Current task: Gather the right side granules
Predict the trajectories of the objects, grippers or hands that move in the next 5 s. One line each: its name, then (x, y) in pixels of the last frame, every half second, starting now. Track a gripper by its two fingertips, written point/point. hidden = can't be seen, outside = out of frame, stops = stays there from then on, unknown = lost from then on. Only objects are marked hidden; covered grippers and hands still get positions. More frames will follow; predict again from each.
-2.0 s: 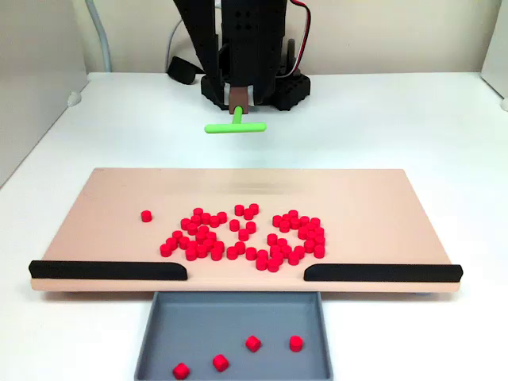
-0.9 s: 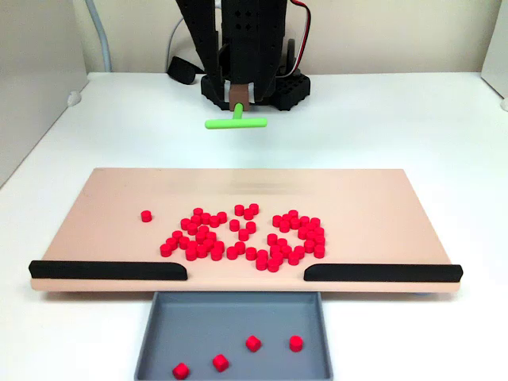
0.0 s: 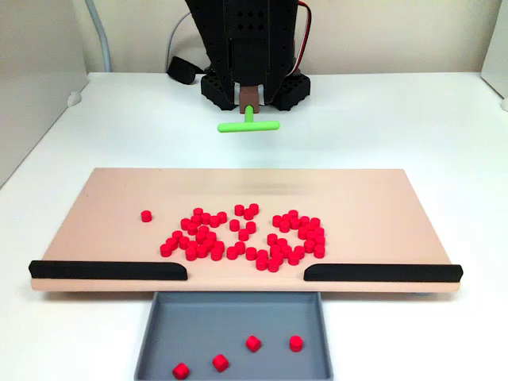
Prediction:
green T-shaped pusher with brown grip: (249, 112) (248, 111) (239, 114) (218, 121) (180, 124) (148, 131) (121, 158) (110, 174) (104, 187) (106, 194) (110, 200)
gripper: (237, 100)/(248, 101) (235, 100)/(247, 101) (231, 103)/(243, 103) (201, 110)/(212, 109) (141, 109)/(150, 106) (113, 123)/(122, 119) (80, 150)/(89, 145) (66, 168)/(75, 164) (60, 184)/(69, 178) (63, 191)/(72, 185) (65, 197)/(74, 191)

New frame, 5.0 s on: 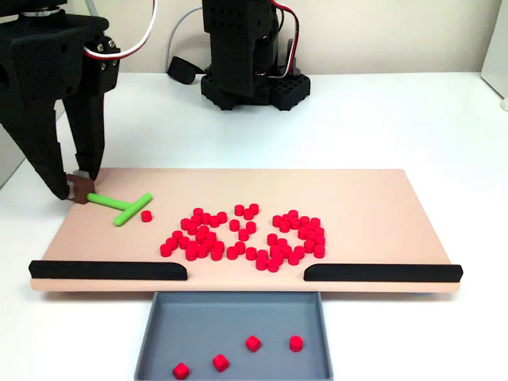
green T-shaped pusher with brown grip: (110, 200) (108, 202) (108, 203) (109, 204) (110, 206) (115, 208) (122, 209) (128, 210) (134, 211) (141, 212) (148, 212)
small red cylindrical granule: (146, 216) (146, 216) (146, 216) (146, 216) (146, 216) (150, 217) (156, 218) (163, 220) (169, 222) (175, 224) (179, 227)
gripper: (65, 197)/(74, 191) (64, 200)/(73, 194) (67, 203)/(76, 197) (70, 207)/(79, 201) (71, 209)/(80, 203) (76, 212)/(86, 206) (85, 210)/(94, 204) (92, 211)/(101, 205) (98, 212)/(107, 206) (103, 213)/(113, 208) (111, 214)/(120, 208)

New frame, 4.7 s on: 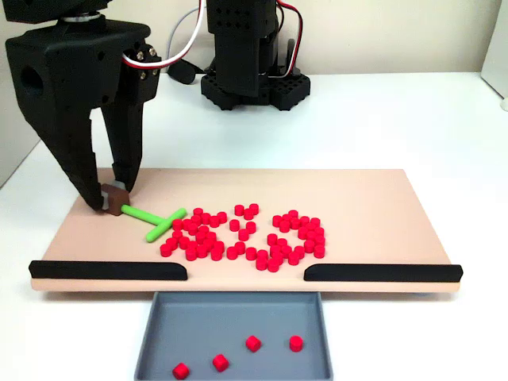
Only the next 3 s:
green T-shaped pusher with brown grip: (144, 213) (150, 212) (156, 212) (164, 193) (204, 150) (258, 124) (265, 117)
gripper: (107, 215)/(117, 209) (113, 214)/(122, 208) (121, 215)/(130, 209) (116, 196)/(125, 191) (165, 138)/(177, 136) (255, 114)/(266, 114) (248, 109)/(260, 109)

